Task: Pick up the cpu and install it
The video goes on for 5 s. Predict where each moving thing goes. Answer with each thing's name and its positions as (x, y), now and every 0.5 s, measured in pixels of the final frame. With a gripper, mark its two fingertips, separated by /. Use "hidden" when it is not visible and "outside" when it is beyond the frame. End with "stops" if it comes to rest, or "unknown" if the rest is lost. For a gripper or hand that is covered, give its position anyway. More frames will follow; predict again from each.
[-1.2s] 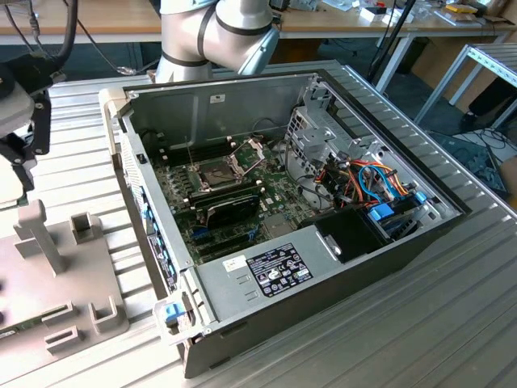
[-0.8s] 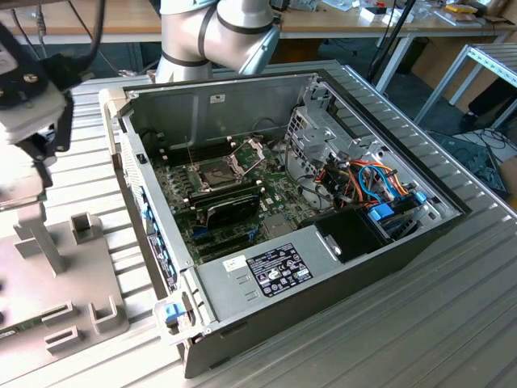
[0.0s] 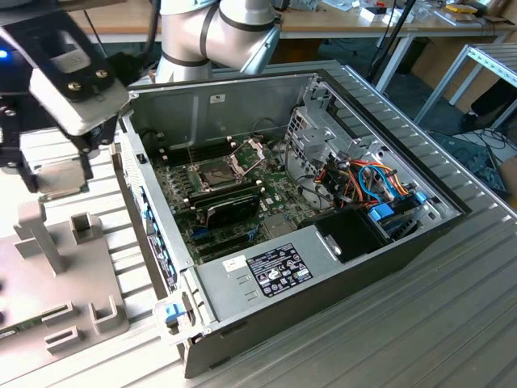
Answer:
silver square CPU: (61, 179) (85, 174) (108, 170) (132, 165) (151, 162) (162, 159) (167, 158) (169, 158) (176, 156) (184, 154) (192, 153)
gripper: (94, 176)/(48, 188) (118, 171)/(74, 182) (139, 166)/(97, 177) (158, 162)/(118, 172) (172, 159)/(134, 169) (182, 157)/(146, 166) (186, 156)/(149, 166) (186, 156)/(149, 166) (190, 155)/(153, 165) (197, 154)/(162, 163) (206, 152)/(172, 161)

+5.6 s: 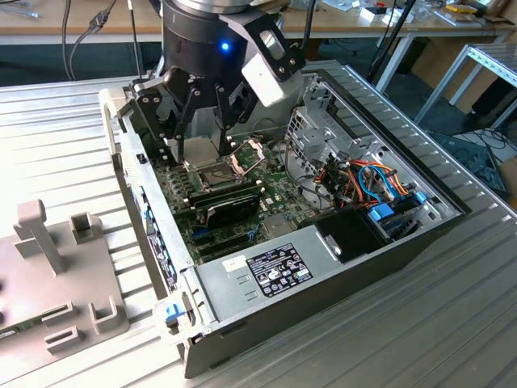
silver square CPU: (200, 151) (204, 151) (204, 151) (204, 151) (206, 151) (209, 150) (212, 149) (215, 149) (220, 148) (226, 147) (231, 146)
gripper: (216, 150)/(182, 158) (217, 149)/(184, 158) (218, 149)/(184, 158) (218, 149)/(185, 158) (221, 148)/(188, 157) (225, 147)/(193, 156) (229, 147)/(196, 155) (230, 147)/(197, 155) (230, 146)/(198, 154) (233, 146)/(202, 154) (240, 144)/(209, 152)

